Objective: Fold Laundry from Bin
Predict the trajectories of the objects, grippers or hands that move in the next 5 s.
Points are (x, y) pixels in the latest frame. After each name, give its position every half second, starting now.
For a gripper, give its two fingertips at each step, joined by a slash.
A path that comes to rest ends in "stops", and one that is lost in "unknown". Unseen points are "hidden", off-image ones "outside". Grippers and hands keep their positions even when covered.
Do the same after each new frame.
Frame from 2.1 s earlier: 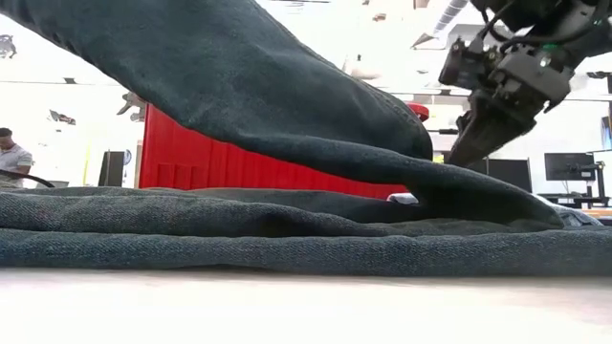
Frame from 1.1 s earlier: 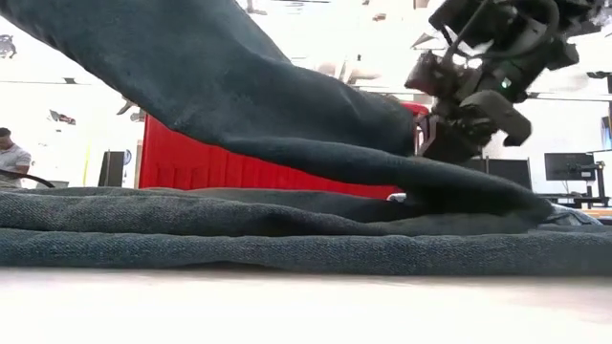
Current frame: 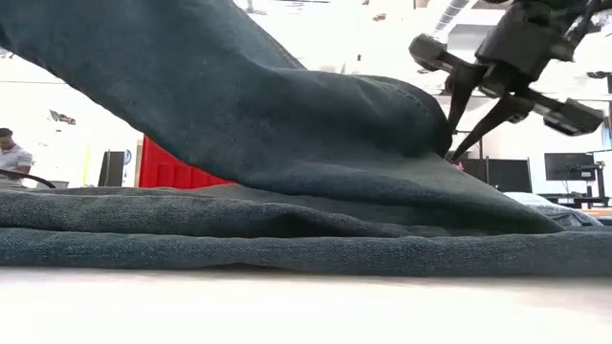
dark blue jeans: (282, 172) (279, 178) (272, 184) (268, 186) (268, 186) (268, 186) (270, 187) (281, 190) (300, 191) (317, 187) (317, 190)
robot's right gripper: (457, 157)/(444, 150) (463, 129)/(453, 132) (469, 101)/(462, 115) (484, 21)/(462, 52) (475, 141)/(421, 151) (449, 224)/(423, 214) (451, 207)/(451, 207) (495, 146)/(494, 146) (568, 154)/(568, 154) (597, 146)/(597, 146) (595, 149)/(596, 149)

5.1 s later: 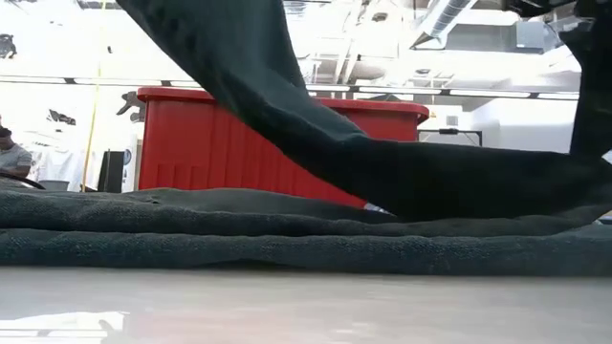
dark blue jeans: (316, 191) (305, 195) (303, 205) (306, 221) (306, 222) (306, 222) (306, 222) (306, 225) stops
robot's left gripper: outside (240, 51)/(240, 51) (205, 64)/(208, 58) (174, 26)/outside outside outside outside outside (164, 18)/outside (179, 28)/(187, 5) (185, 24)/outside
robot's right gripper: (604, 153)/(605, 153) outside outside (603, 119)/(610, 122) outside (508, 94)/(515, 107) (456, 180)/(473, 197) (475, 202)/(476, 204) (561, 121)/(571, 147) outside outside

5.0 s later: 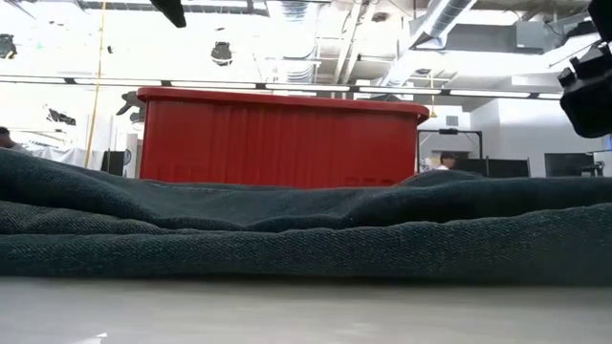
dark blue jeans: (306, 229) (327, 219) (335, 218) (325, 231) (316, 240) (314, 243) (311, 237) (311, 233) (308, 228) (303, 224) (301, 224)
robot's left gripper: (185, 24)/outside (199, 22)/outside (199, 22)/outside (198, 26)/(206, 0) (186, 93)/(185, 65) (132, 186)/(127, 191) (99, 236)/(100, 246) (96, 236)/(95, 247) (89, 231)/(88, 245) (92, 181)/(94, 187) (93, 158)/(98, 154)
robot's right gripper: outside outside outside outside outside outside outside outside outside outside (556, 125)/(575, 141)

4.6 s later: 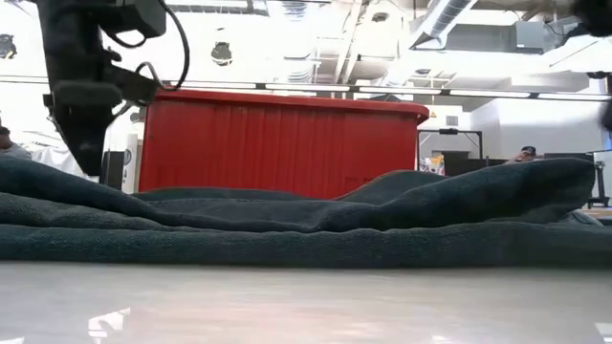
dark blue jeans: (301, 224) (301, 224) (301, 224) (301, 224) (301, 219) (301, 212) (301, 196) (325, 208) (311, 223) stops
robot's left gripper: (91, 173)/(94, 176) (93, 158)/(97, 154) (36, 157)/(25, 144) outside outside outside outside stops
robot's right gripper: outside (575, 129)/(605, 152) (534, 146)/(576, 173) (519, 147)/(560, 174) (521, 223)/(546, 236) (455, 61)/(457, 64) (602, 20)/(605, 22) outside outside (551, 137)/(582, 144) (494, 179)/(540, 178)

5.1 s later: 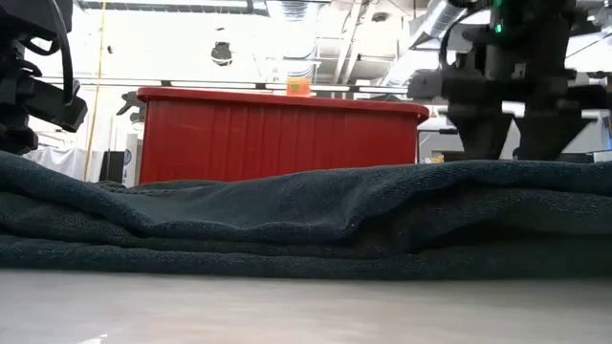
dark blue jeans: (311, 224) (311, 224) (306, 226) (304, 227) (304, 227) (305, 230) (303, 231) (299, 230) stops
robot's left gripper: outside outside outside (15, 175)/outside (135, 84)/(130, 39) (98, 203)/(78, 201) (70, 231)/(38, 241) (40, 223)/outside (39, 224)/outside (35, 225)/outside (39, 224)/outside
robot's right gripper: (489, 190)/(535, 190) (495, 221)/(517, 223) (495, 184)/(497, 184) (491, 202)/(502, 200) (469, 147)/(488, 151) (508, 238)/(513, 238) (540, 134)/(544, 136) outside outside outside outside

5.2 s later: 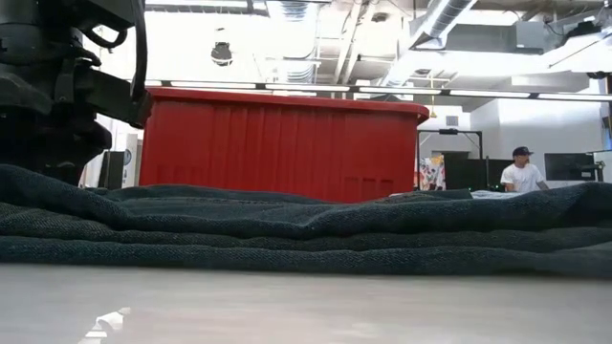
dark blue jeans: (296, 229) (327, 214) (339, 207) (335, 211) (331, 215) (323, 221) stops
robot's left gripper: (40, 224)/outside (46, 224)/(6, 236) (51, 225)/(11, 236) (53, 226)/(14, 236) (60, 226)/(23, 235) (63, 226)/(26, 235) (54, 228)/(10, 236) (53, 229)/(8, 236) (55, 228)/(12, 236) (57, 228)/(16, 235) (71, 228)/(35, 234)
robot's right gripper: outside (519, 64)/(518, 64) (438, 34)/(438, 35) (484, 112)/(475, 117) (421, 39)/(418, 45) (487, 44)/(477, 57) outside outside outside outside outside

